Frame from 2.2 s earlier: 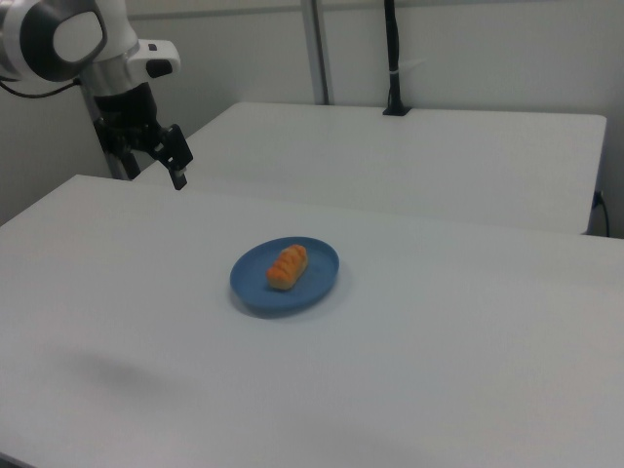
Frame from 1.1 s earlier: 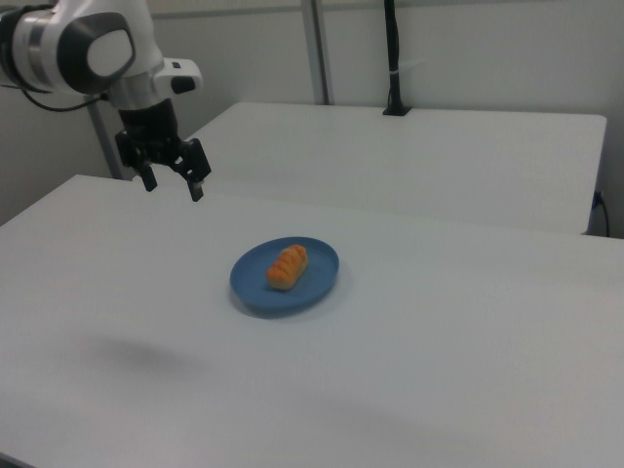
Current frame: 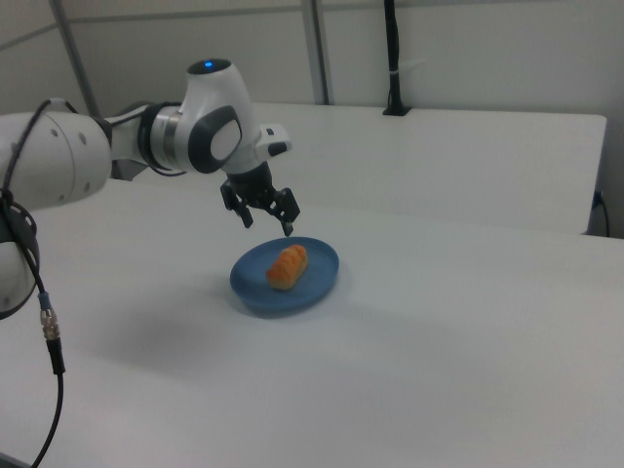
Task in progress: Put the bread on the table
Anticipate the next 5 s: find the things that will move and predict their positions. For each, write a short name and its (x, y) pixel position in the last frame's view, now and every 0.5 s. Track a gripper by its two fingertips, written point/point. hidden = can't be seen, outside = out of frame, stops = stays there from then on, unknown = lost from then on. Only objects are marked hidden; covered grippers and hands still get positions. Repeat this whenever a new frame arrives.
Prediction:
golden bread roll: (287, 267) (287, 267) (287, 267) (287, 267) (287, 253) (287, 239) (273, 220) (237, 200) (184, 199) (128, 208) (85, 222)
gripper: (288, 231)/(251, 225) (302, 255)/(266, 250) (305, 268)/(269, 263) (301, 277)/(278, 275) (298, 277)/(283, 275) (300, 263)/(285, 261) (284, 222)/(269, 221) (251, 210)/(235, 209) (193, 206)/(178, 205) (140, 217)/(125, 216) (86, 232)/(70, 232)

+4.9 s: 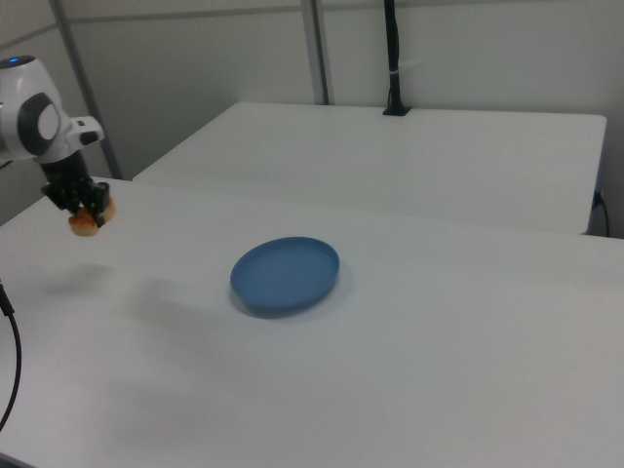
golden bread roll: (92, 214) (64, 249) (37, 283) (11, 316) stops
gripper: (101, 226)/(86, 224) (33, 275)/(17, 274) (20, 309)/(3, 310) (14, 324)/outside (12, 326)/outside (16, 317)/outside (22, 267)/outside (43, 213)/(15, 203) (98, 200)/(75, 187) (148, 201)/(116, 188) (165, 203)/(121, 194)

